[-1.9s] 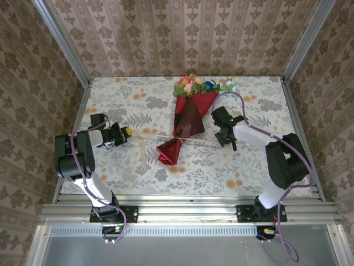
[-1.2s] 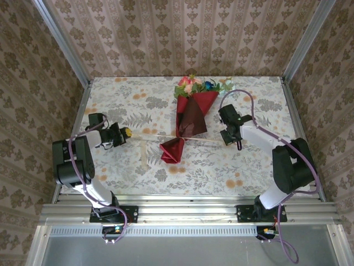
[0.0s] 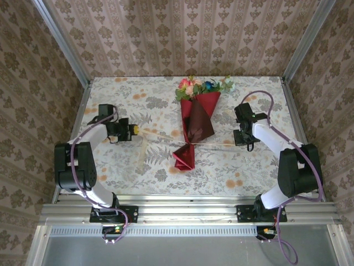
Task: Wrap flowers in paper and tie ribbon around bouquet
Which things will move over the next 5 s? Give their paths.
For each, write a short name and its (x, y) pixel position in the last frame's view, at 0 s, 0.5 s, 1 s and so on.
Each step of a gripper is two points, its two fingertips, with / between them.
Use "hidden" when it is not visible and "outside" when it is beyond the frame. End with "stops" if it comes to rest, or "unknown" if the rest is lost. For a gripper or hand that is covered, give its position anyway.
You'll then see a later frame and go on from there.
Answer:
cream ribbon: (188, 142) (192, 145) (193, 145) (194, 145) (194, 144) (194, 143) (194, 142) (194, 141) (196, 141) (198, 141) (201, 141)
robot's left gripper: (138, 130)/(138, 130) (149, 127)/(151, 122) (144, 138)/(149, 129) (154, 139)/(159, 132) (158, 138)/(158, 138) (168, 122)/(168, 122) (171, 129)/(178, 124) (167, 119)/(173, 113) (172, 128)/(177, 123) (176, 127)/(176, 127) (186, 122)/(186, 122)
robot's right gripper: (244, 141)/(245, 141) (240, 146)/(249, 147) (241, 141)/(250, 144) (238, 142)/(246, 145) (238, 143)/(246, 146) (237, 143)/(246, 146) (237, 144)/(246, 146) (236, 144)/(245, 147) (236, 144)/(245, 147) (237, 144)/(246, 146) (246, 124)/(255, 128)

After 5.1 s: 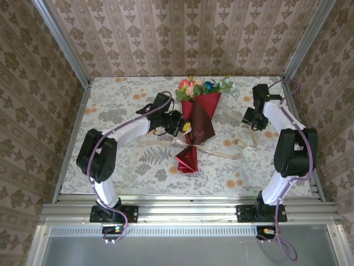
cream ribbon: (202, 141) (205, 141) (206, 141) (206, 139) (199, 136) (188, 134) (178, 133) (180, 136) (185, 139) stops
robot's left gripper: (189, 126)/(189, 126) (193, 126)/(193, 126) (193, 129)/(193, 129) (193, 128)/(194, 128) (189, 144)/(190, 144) (190, 146)/(191, 146) (190, 144)/(190, 144) (188, 144)/(189, 144) (186, 139)/(186, 139) (186, 138)/(186, 138) (184, 135)/(184, 135)
robot's right gripper: (247, 123)/(255, 127) (246, 120)/(252, 127) (246, 118)/(248, 126) (244, 116)/(244, 116) (212, 90)/(212, 90) (163, 85)/(163, 85) (139, 122)/(139, 122) (142, 127)/(152, 128) (209, 105)/(216, 113) (213, 117)/(215, 127) (214, 121)/(216, 130)

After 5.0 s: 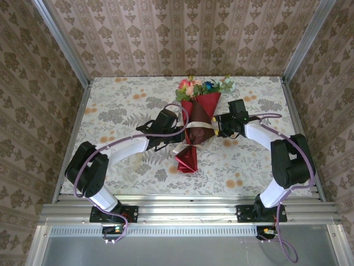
cream ribbon: (183, 139) (183, 139) (182, 138) (180, 136) (178, 136) (176, 136) stops
robot's left gripper: (184, 135)/(184, 135) (184, 133)/(184, 133) (183, 132)/(183, 131) (183, 128)/(183, 128) (180, 123)/(180, 123) (172, 117)/(172, 117) (171, 115)/(171, 115) (166, 115)/(167, 115) stops
robot's right gripper: (215, 121)/(216, 130) (211, 125)/(212, 132) (210, 125)/(211, 125) (199, 115)/(199, 115) (200, 107)/(204, 115) (184, 139)/(192, 142) (151, 150)/(162, 148) (131, 160)/(143, 154) (135, 160)/(145, 156) (146, 164)/(154, 160) (148, 165)/(159, 161)

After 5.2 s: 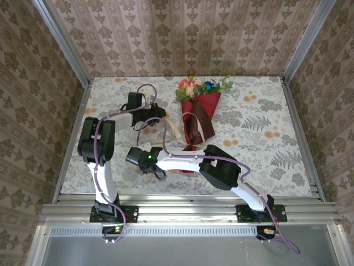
cream ribbon: (175, 136) (176, 135) (177, 134) (183, 133) (192, 133) (197, 139) (200, 144) (197, 143) (194, 143) stops
robot's left gripper: (168, 115)/(168, 115) (169, 115)/(169, 115) (173, 114)/(173, 114) (175, 114)/(175, 114) (173, 112)/(173, 112) (173, 114)/(173, 114) (172, 118)/(172, 118) (173, 119)/(173, 119) (172, 126)/(172, 126) stops
robot's right gripper: (150, 164)/(154, 162) (156, 159)/(157, 159) (149, 138)/(149, 138) (169, 130)/(170, 130) (238, 132)/(238, 132) (255, 143)/(256, 143) (272, 153)/(273, 153) (269, 141)/(270, 142) (228, 139)/(234, 144) (191, 138)/(196, 144) (191, 136)/(195, 142)

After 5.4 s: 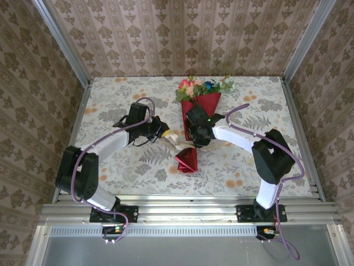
robot's left gripper: (170, 130)/(170, 130) (170, 129)/(170, 129) (170, 129)/(170, 129) (168, 135)/(169, 132) (169, 150)/(174, 139) (176, 156)/(179, 144) (182, 156)/(184, 145) (183, 150)/(184, 142) (184, 147)/(185, 145) stops
robot's right gripper: (192, 136)/(195, 143) (190, 137)/(193, 144) (192, 140)/(193, 142) (193, 139)/(193, 139) (192, 141)/(192, 142) (193, 144)/(194, 145) stops

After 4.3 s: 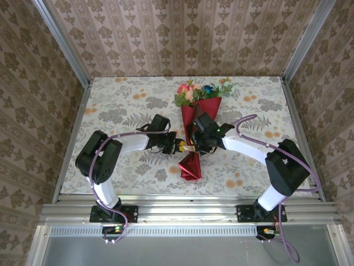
robot's left gripper: (185, 148)/(185, 146) (186, 148)/(186, 146) (186, 149)/(187, 147) (187, 149)/(187, 146) (187, 150)/(188, 144) (188, 149)/(189, 145) (189, 147)/(189, 147) (189, 150)/(191, 143) (191, 150)/(193, 144) (191, 150)/(193, 145) (192, 148)/(193, 146)

